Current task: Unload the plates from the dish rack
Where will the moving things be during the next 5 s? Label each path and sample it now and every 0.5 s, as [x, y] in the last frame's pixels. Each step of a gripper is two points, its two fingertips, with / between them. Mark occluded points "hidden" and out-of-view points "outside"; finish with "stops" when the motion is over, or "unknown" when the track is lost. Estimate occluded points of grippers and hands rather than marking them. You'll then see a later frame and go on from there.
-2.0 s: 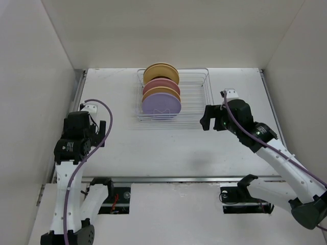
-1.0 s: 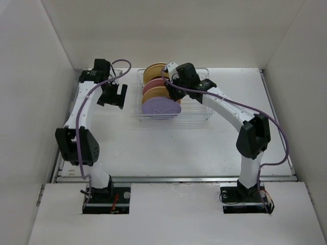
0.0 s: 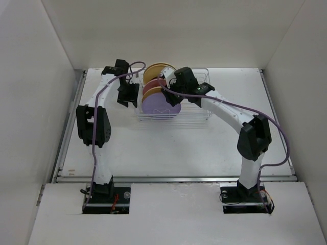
purple plate: [161, 106] [157, 103] [162, 104] [167, 149] [166, 152] [166, 152] [166, 152] [166, 152] [166, 152] [166, 152] hidden
large yellow plate: [161, 100] hidden hidden [162, 101] [162, 101] [162, 100] [163, 97] [165, 83] [169, 128] [167, 149] [166, 152]
robot's left gripper: [128, 106]/[136, 107] [135, 109]/[136, 109] [135, 109]/[137, 109] [138, 109]/[139, 109] [124, 92]/[138, 94] [146, 91]/[155, 100] [146, 91]/[147, 92] [145, 80]/[147, 81] [150, 128]/[152, 129] [151, 139]/[152, 141] [146, 134]/[155, 145]
robot's right gripper: [167, 100]/[172, 95] [170, 97]/[171, 95] [182, 85]/[183, 84] [182, 146]/[183, 146] [179, 146]/[187, 143] [178, 126]/[188, 122] [179, 126]/[189, 122] [181, 125]/[192, 121] [206, 98]/[219, 102] [203, 106]/[216, 108] [197, 103]/[211, 104]

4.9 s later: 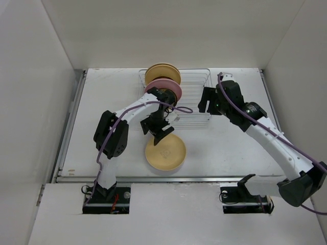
small yellow patterned plate: [163, 100] [163, 100] [163, 100] [159, 97] [158, 87] [182, 93] [202, 126] [203, 142] [204, 150] stops
pink plate: [163, 92] [163, 92] [162, 92] [161, 91] [161, 92] [162, 92] [162, 92] [162, 92] [162, 88] [162, 83] [162, 93]
robot's left gripper: [146, 135]/[155, 145] [133, 116]/[146, 124] [129, 106]/[143, 107] [139, 109]/[140, 109] [139, 109]/[140, 109] [138, 109]/[140, 109] [127, 101]/[140, 103] [139, 83]/[150, 92] [145, 84]/[146, 85] [142, 72]/[143, 73] [143, 93]/[145, 94]
robot's right gripper: [199, 105]/[214, 106] [178, 93]/[189, 88] [165, 93]/[174, 88] [171, 91]/[171, 90] [173, 84]/[173, 84] [187, 84]/[187, 84] [215, 147]/[215, 147] [212, 155]/[219, 161] [214, 151]/[223, 158] [214, 148]/[223, 154] [215, 142]/[224, 149]

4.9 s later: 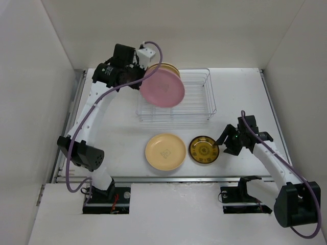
pink plate: [162, 88] [164, 118] [166, 148] [166, 155] stops
small blue patterned plate: hidden hidden [162, 91] [162, 91] [162, 91] [162, 89] [161, 86] [166, 75] [183, 82] [198, 121] [201, 141]
robot's left gripper: [141, 83]/[142, 84] [154, 138]/[155, 139] [149, 135]/[157, 145] [117, 116]/[133, 124] [111, 118]/[127, 123] [123, 103]/[136, 104] [139, 106]/[140, 106] [139, 107]/[140, 107] [135, 107]/[136, 106] [136, 107]/[137, 107] [133, 107]/[135, 106]
robot's right gripper: [215, 144]/[224, 151] [216, 138]/[225, 144] [218, 135]/[227, 141] [200, 90]/[212, 92] [165, 80]/[173, 75] [165, 83]/[166, 82] [168, 81]/[169, 80] [174, 70]/[175, 69] [189, 79]/[190, 78] [209, 121]/[210, 121] [214, 148]/[214, 148]

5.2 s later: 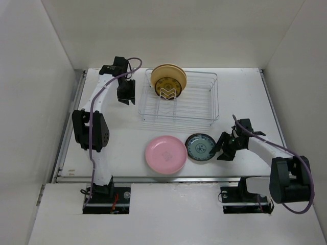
small yellow patterned plate: [168, 88] [168, 88] [168, 88] [168, 87] [168, 84] [163, 75] [172, 85] [194, 122] [199, 142] [200, 146] [200, 146]
robot's left gripper: [130, 104]/[135, 103] [157, 80]/[165, 88] [159, 76]/[165, 84] [157, 75]/[165, 84] [159, 81]/[160, 82] [152, 72]/[154, 73] [150, 73]/[152, 74] [189, 126]/[190, 127] [187, 134]/[191, 139] [184, 134]/[190, 142] [141, 91]/[153, 95]
robot's right gripper: [210, 153]/[217, 158] [212, 143]/[222, 151] [210, 135]/[221, 141] [205, 134]/[216, 139] [205, 129]/[217, 133] [204, 126]/[215, 130] [209, 120]/[221, 125] [236, 107]/[248, 116] [238, 111]/[250, 120] [230, 103]/[243, 112] [196, 56]/[210, 55]

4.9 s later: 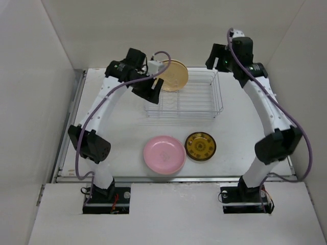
large yellow plate: [171, 76] [170, 77] [171, 76] [172, 76] [170, 71] [169, 64] [174, 59] [177, 92] [166, 147] [165, 154] [165, 154]
robot's left gripper: [148, 97]/[158, 103] [132, 97]/[144, 98] [135, 99]/[146, 98] [135, 91]/[147, 91] [147, 100]/[149, 100] [147, 100]/[149, 100] [144, 101]/[151, 100] [140, 89]/[152, 88] [139, 85]/[152, 84] [137, 89]/[150, 88] [136, 88]/[149, 88]
robot's right gripper: [206, 63]/[220, 64] [171, 73]/[178, 70] [172, 69]/[181, 64] [175, 63]/[183, 58] [180, 67]/[181, 67] [184, 61]/[184, 60] [193, 53]/[194, 53] [197, 90]/[197, 90] [184, 142]/[184, 142] [179, 148]/[185, 145] [160, 154]/[161, 153]

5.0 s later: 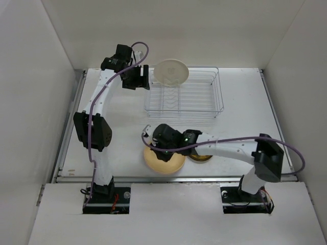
cream plate: [171, 72] [171, 72] [171, 72] [171, 72] [166, 72] [160, 72] [160, 92] [167, 140] [162, 151] stops
robot's left gripper: [136, 88]/[149, 88] [134, 85]/[148, 86] [146, 67]/[159, 75] [156, 63]/[162, 68] [156, 64]/[157, 65] [152, 45]/[154, 46] [152, 108]/[154, 109] [156, 139]/[157, 140] [149, 137]/[157, 146] [145, 127]/[155, 139] [89, 110]/[112, 112]
robot's right gripper: [158, 157]/[159, 156] [158, 159]/[158, 159] [166, 126]/[180, 117] [187, 107]/[204, 104] [184, 112]/[199, 108] [187, 110]/[203, 109] [209, 104]/[225, 110] [218, 116]/[232, 121] [216, 117]/[230, 122] [215, 118]/[230, 122] [226, 118]/[246, 125]

